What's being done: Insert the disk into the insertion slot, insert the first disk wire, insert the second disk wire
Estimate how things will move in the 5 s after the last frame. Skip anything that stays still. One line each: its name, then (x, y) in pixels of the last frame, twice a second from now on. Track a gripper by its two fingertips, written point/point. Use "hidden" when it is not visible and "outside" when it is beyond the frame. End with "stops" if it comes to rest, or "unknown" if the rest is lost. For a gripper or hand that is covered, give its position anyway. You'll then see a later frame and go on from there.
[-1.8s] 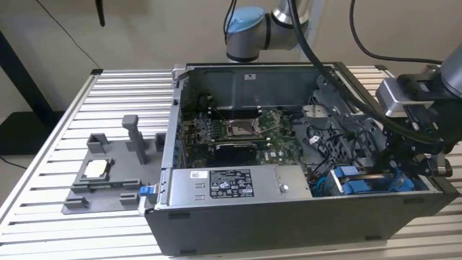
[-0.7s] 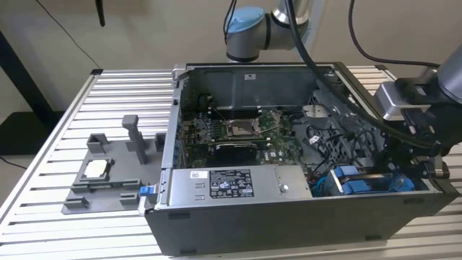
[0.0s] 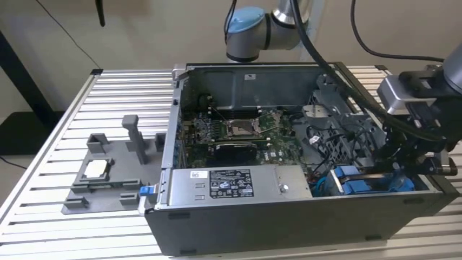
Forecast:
gripper: (380, 157)/(386, 169) (387, 149)/(392, 161) (392, 141)/(398, 154) (392, 141)/(398, 154) (390, 139)/(396, 151) (386, 134)/(391, 145) (382, 129)/(387, 140) (379, 128)/(384, 139) (373, 128)/(378, 139) (367, 128)/(371, 139) (360, 128)/(364, 139)

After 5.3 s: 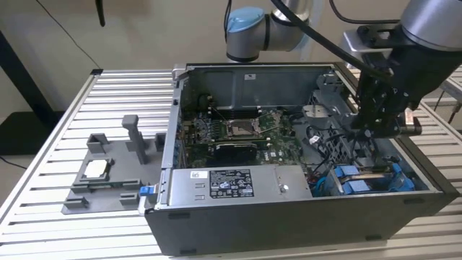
gripper: (356, 128)/(360, 139) (349, 128)/(354, 139) (346, 128)/(350, 139) (347, 134)/(352, 145) (345, 134)/(350, 145) (343, 132)/(348, 142) (341, 132)/(346, 141) stops

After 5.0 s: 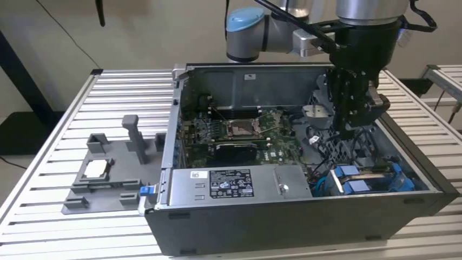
gripper: (338, 130)/(344, 139) (338, 132)/(344, 140) (339, 134)/(343, 139) (340, 135)/(342, 138) (341, 137)/(344, 140) (340, 136)/(345, 141) (342, 136)/(348, 141) (345, 137)/(351, 142) (345, 137)/(350, 142) (341, 135)/(346, 140) (340, 134)/(345, 139)

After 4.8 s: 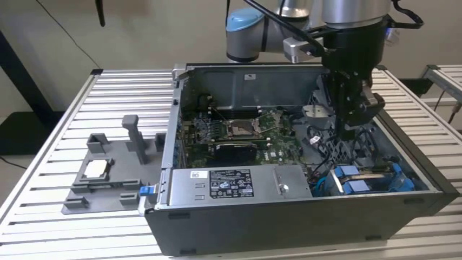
black disk cable: (329, 142) (330, 142) (330, 142) (331, 142) (331, 142) (331, 142) (332, 144) (334, 147) (337, 150) (339, 153) (341, 157)
gripper: (341, 134)/(345, 139) (340, 134)/(344, 139) (340, 135)/(344, 139) (341, 136)/(343, 138) (341, 136)/(343, 138) (341, 136)/(343, 138) (343, 138)/(345, 140) (346, 143)/(348, 145) (351, 148)/(353, 150) (357, 152)/(359, 154) (362, 155)/(364, 158)

